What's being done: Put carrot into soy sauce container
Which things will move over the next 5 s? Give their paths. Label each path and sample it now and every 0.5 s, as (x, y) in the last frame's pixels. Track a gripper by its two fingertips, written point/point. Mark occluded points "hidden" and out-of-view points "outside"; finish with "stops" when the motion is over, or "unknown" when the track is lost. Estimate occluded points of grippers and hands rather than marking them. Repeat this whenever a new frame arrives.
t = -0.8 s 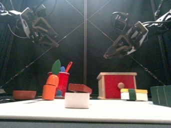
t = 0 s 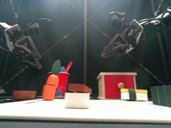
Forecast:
wooden toy carrot: (52, 82) (52, 82) (52, 82) (51, 82) (47, 71) (36, 65) (29, 72) (27, 75) (28, 77) stops
left gripper: (40, 58)/(41, 68) (49, 75)/(49, 81) (57, 81)/(51, 81) (56, 81)/(51, 81) (51, 70)/(46, 70) (40, 64)/(35, 64) (32, 72)/(28, 71) (30, 76)/(26, 74) (31, 79)/(27, 77) (33, 82)/(28, 80) (31, 82)/(28, 79)
right gripper: (102, 55)/(103, 57) (101, 53)/(103, 56) (104, 56)/(106, 59) (105, 58)/(107, 60) (106, 58)/(107, 60) (106, 57)/(107, 60) (106, 57)/(108, 60) (105, 55)/(107, 57) (105, 55)/(106, 58) stops

